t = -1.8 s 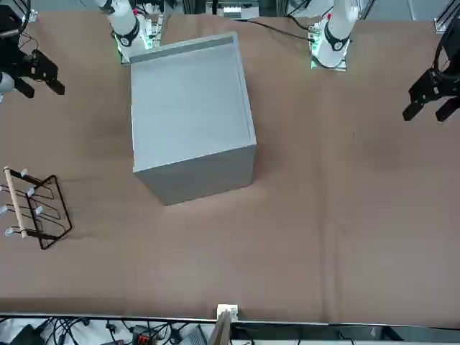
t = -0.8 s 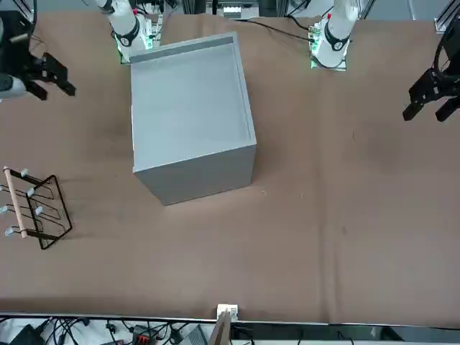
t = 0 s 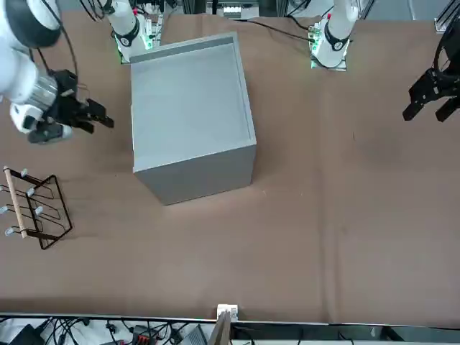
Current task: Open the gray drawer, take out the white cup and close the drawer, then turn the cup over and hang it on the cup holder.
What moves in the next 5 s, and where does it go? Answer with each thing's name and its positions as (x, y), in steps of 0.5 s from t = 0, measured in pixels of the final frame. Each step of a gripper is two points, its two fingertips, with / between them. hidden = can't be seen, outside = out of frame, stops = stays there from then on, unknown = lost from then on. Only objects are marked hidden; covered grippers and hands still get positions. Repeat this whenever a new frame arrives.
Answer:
gray drawer with wooden interior: hidden hidden hidden hidden (160, 127) (149, 129) (128, 134) (115, 137) stops
left gripper: (113, 125)/(93, 130) (135, 133)/(119, 139) (139, 134)/(122, 141) (133, 135)/(117, 142) (127, 135)/(112, 143) (113, 134)/(99, 144) (91, 133)/(78, 146) (77, 132)/(64, 147) (56, 130)/(38, 145) (65, 130)/(42, 143) (109, 125)/(88, 137)

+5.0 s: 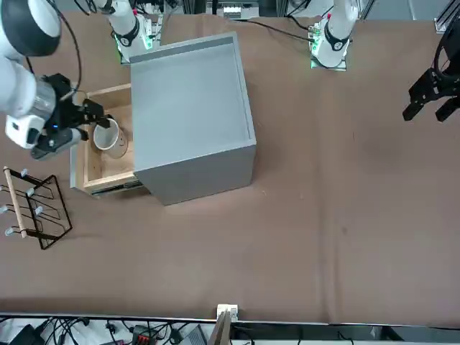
white cup: (111, 138) (111, 138) (112, 139) (114, 139) (92, 129) (48, 108) (30, 106) (37, 123) (45, 139) (56, 152) (63, 152)
left gripper: (109, 125)/(88, 137) (125, 124)/(106, 135) (124, 127)/(109, 136) (123, 131)/(112, 136) (100, 121)/(91, 124) (56, 96)/(46, 98) (37, 92)/(27, 94) (43, 109)/(35, 112) (50, 127)/(43, 129) (59, 140)/(53, 143) (64, 143)/(58, 146)

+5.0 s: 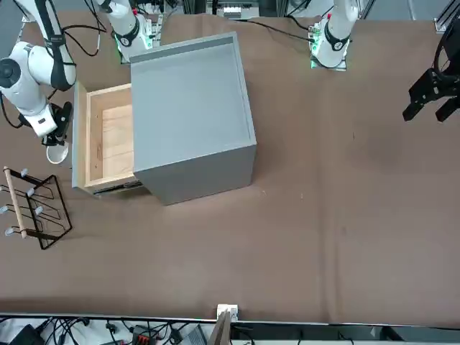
gray drawer with wooden interior: (115, 137) (116, 137) (117, 137) (120, 136) (125, 135) (140, 131) (157, 127) (171, 124) hidden hidden hidden
left gripper: (64, 143)/(58, 146) (59, 133)/(52, 147) (59, 127)/(50, 148) (70, 133)/(65, 147) (82, 139)/(78, 146) (99, 141)/(96, 148) (118, 143)/(115, 149) (132, 140)/(129, 146) (134, 140)/(131, 147) (132, 142)/(124, 149) (104, 136)/(87, 145)

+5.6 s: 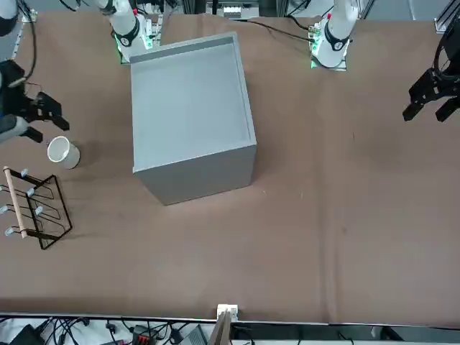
left gripper: (68, 128)/(41, 139) (49, 121)/(21, 131) (24, 112)/(4, 120) (5, 103)/(0, 116) (11, 111)/(0, 128) (28, 122)/(15, 144) (40, 129)/(28, 151) (52, 139)/(43, 160) (57, 140)/(47, 162) (60, 140)/(48, 160) (57, 144)/(52, 154)

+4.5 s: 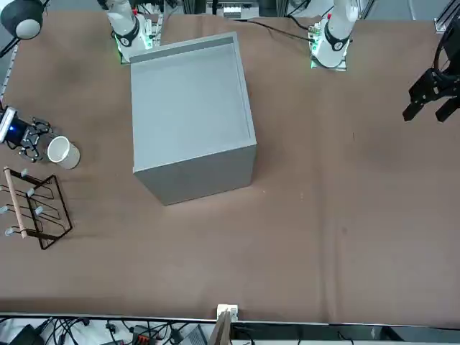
white cup: (63, 152) (65, 154) (65, 148) (42, 124) (11, 111) (3, 127) (0, 137) hidden hidden hidden (0, 162)
left gripper: (60, 140)/(48, 160) (57, 144)/(52, 154) (55, 140)/(51, 151) (30, 116)/(26, 125) (0, 103)/(0, 113) outside outside outside outside outside (0, 152)/(0, 160)

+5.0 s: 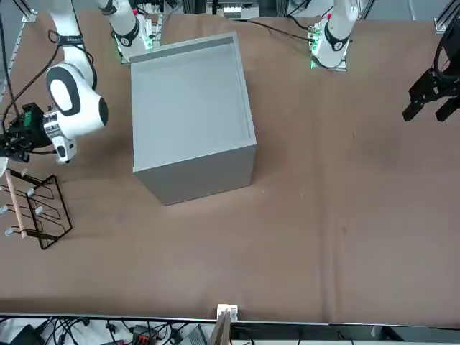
white cup: (0, 162) (5, 168) (11, 175) (13, 180) (15, 185) (22, 189) (32, 193) (38, 195) stops
left gripper: (0, 152)/(0, 160) (2, 159)/(5, 166) (4, 165)/(10, 172) (5, 171)/(13, 177) (7, 175)/(15, 181) (13, 180)/(20, 186) (20, 188)/(28, 193) (23, 196)/(32, 196) (9, 175)/(18, 176) (0, 129)/(0, 118) (42, 91)/(11, 98)

